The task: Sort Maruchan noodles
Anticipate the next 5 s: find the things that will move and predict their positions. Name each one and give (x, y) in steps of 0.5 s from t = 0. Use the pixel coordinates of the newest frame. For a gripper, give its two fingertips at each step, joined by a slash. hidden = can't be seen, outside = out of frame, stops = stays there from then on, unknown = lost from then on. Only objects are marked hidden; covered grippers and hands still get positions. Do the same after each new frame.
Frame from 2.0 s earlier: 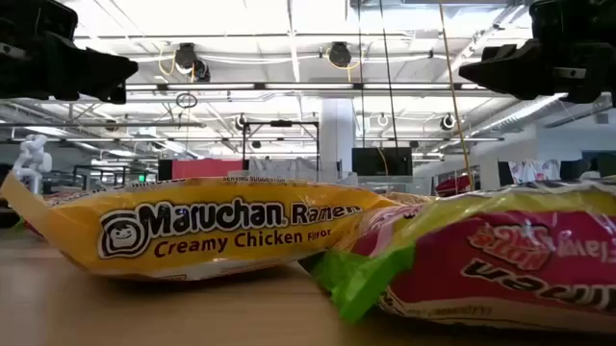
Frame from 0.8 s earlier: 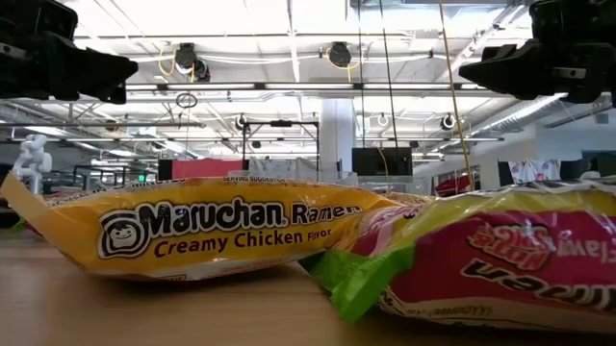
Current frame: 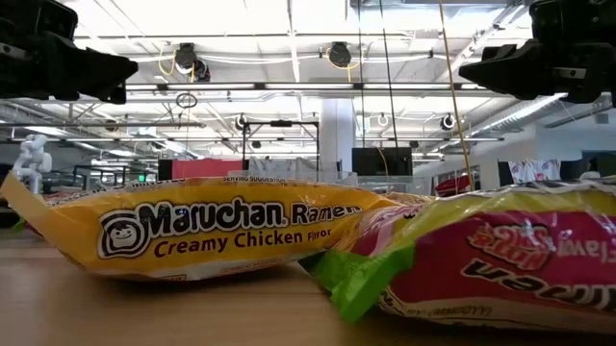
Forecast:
robot's right gripper: (460, 72)/(460, 72) (459, 60)/(459, 60) (458, 53)/(458, 53) (426, 38)/(426, 38) (424, 59)/(424, 59) (424, 59)/(424, 59) (444, 82)/(444, 82) (438, 131)/(438, 131) (419, 146)/(409, 149) (436, 188)/(425, 190) (443, 199)/(432, 199)

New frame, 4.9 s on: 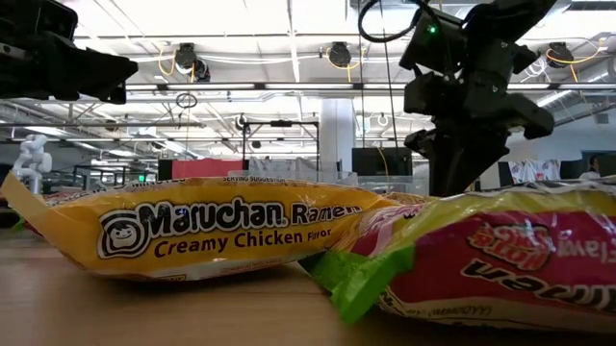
yellow Maruchan ramen packet: (414, 210) (414, 210) (414, 210) (414, 210) (414, 210) (414, 210) (414, 210) (413, 210) (408, 203) (402, 193) (402, 192)
robot's left gripper: (136, 66)/(127, 63) (136, 66)/(127, 63) (136, 66)/(127, 63) (136, 66)/(127, 63) (136, 66)/(127, 63) (136, 66)/(127, 63) (136, 66)/(127, 63) (136, 66)/(127, 62) (140, 27)/(132, 18) (138, 20)/(130, 9) (137, 21)/(131, 13)
robot's right gripper: (444, 198)/(433, 199) (454, 202)/(442, 203) (449, 197)/(436, 199) (451, 213)/(439, 213) (439, 223)/(427, 223) (430, 223)/(430, 223) (430, 222)/(430, 222) (430, 222)/(430, 222) (423, 206)/(423, 206) (413, 168)/(413, 168) (413, 168)/(413, 168)

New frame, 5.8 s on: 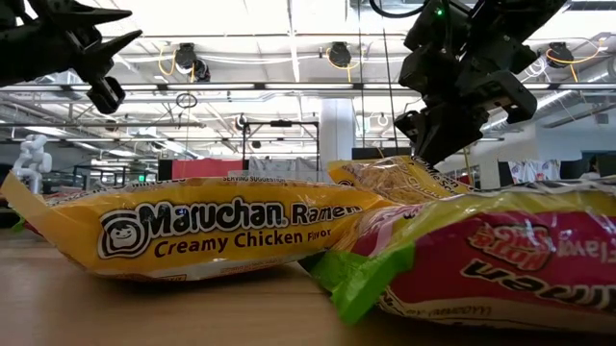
yellow Maruchan ramen packet: (402, 190) (402, 188) (406, 182) (412, 174) stops
robot's left gripper: (143, 33)/(133, 16) (172, 39)/(165, 22) (232, 41)/(228, 24) (296, 83)/(293, 69) (339, 113)/(342, 108) (347, 125)/(351, 123) (344, 135)/(348, 134) (347, 136)/(351, 133) (347, 136)/(351, 133) (348, 137)/(352, 134) (351, 134)/(354, 129)
robot's right gripper: (414, 169)/(414, 169) (411, 167)/(411, 167) (409, 157)/(409, 157) (413, 129)/(413, 129) stops

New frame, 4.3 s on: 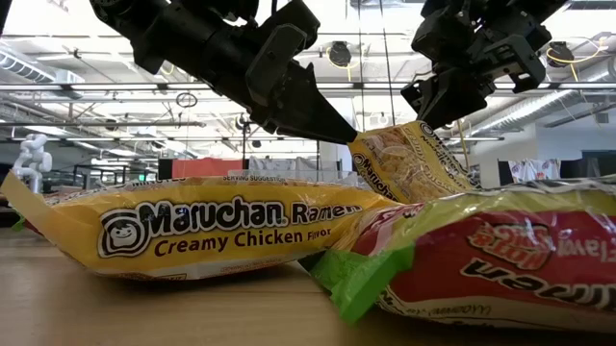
yellow Maruchan ramen packet: (416, 171) (417, 171) (418, 171) (421, 171) (420, 171) (417, 169) (414, 167) (410, 164) (398, 146) (374, 88) (365, 57)
robot's left gripper: (347, 136)/(351, 133) (351, 136)/(354, 131) (351, 136)/(354, 131) (365, 163)/(370, 160) (368, 146)/(373, 141) (369, 146)/(370, 146) (375, 133)/(375, 133) (379, 120)/(379, 120) (374, 103)/(374, 103) (360, 61)/(360, 61) (354, 69)/(354, 69)
robot's right gripper: (415, 131)/(415, 131) (415, 131)/(415, 131) (415, 131)/(415, 131) (415, 131)/(415, 131) (415, 131)/(415, 131) (415, 131)/(415, 131) (414, 131)/(414, 131) (408, 127)/(408, 127) (400, 126)/(400, 126) (385, 91)/(385, 91) (373, 81)/(373, 81)

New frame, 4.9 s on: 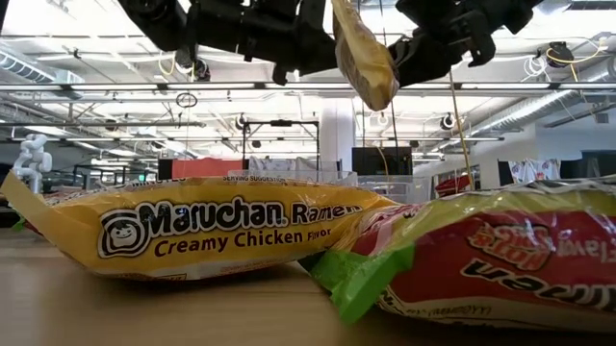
yellow Maruchan ramen packet: (365, 53) (368, 73) (369, 108) (375, 109) (373, 108) (359, 108) (345, 101) (343, 100) (336, 108) (327, 117) (311, 125)
robot's left gripper: (355, 66)/(355, 66) (345, 83)/(345, 83) (343, 87)/(343, 87) (342, 86)/(342, 86) (341, 86)/(341, 86) (341, 79)/(341, 79) (334, 64)/(334, 64) (329, 64)/(329, 64) (328, 67)/(328, 67) (323, 77)/(323, 77) (308, 85)/(308, 85)
robot's right gripper: (376, 81)/(376, 81) (367, 86)/(367, 86) (366, 88)/(366, 88) (361, 79)/(361, 79) (359, 75)/(358, 76) (358, 73)/(356, 74) (354, 69)/(354, 69) (352, 64)/(352, 64) (354, 61)/(356, 60) (369, 43)/(372, 42) (377, 43)/(379, 42)

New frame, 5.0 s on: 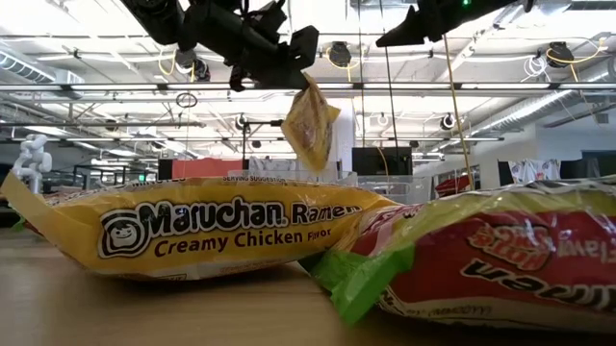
yellow Maruchan ramen packet: (311, 125) (304, 128) (300, 138) (304, 153) (316, 158) (329, 162) (336, 172) (354, 176) (366, 181) stops
clear plastic bin: (293, 196) (293, 196) (293, 196) (293, 196) (293, 196) (293, 196) (295, 196) (304, 196) (315, 196) stops
clear plastic bin: (391, 198) (391, 198) (391, 198) (391, 198) (391, 198) (391, 198) (393, 198) (406, 198) (421, 198) stops
robot's left gripper: (308, 85)/(308, 85) (297, 88)/(297, 88) (297, 103)/(297, 103) (305, 118)/(305, 118) (307, 121)/(307, 121) (349, 127)/(349, 127) (354, 135)/(354, 135) (378, 132)/(378, 132) (373, 144)/(373, 145) (374, 145)/(375, 146) (377, 139)/(382, 140)

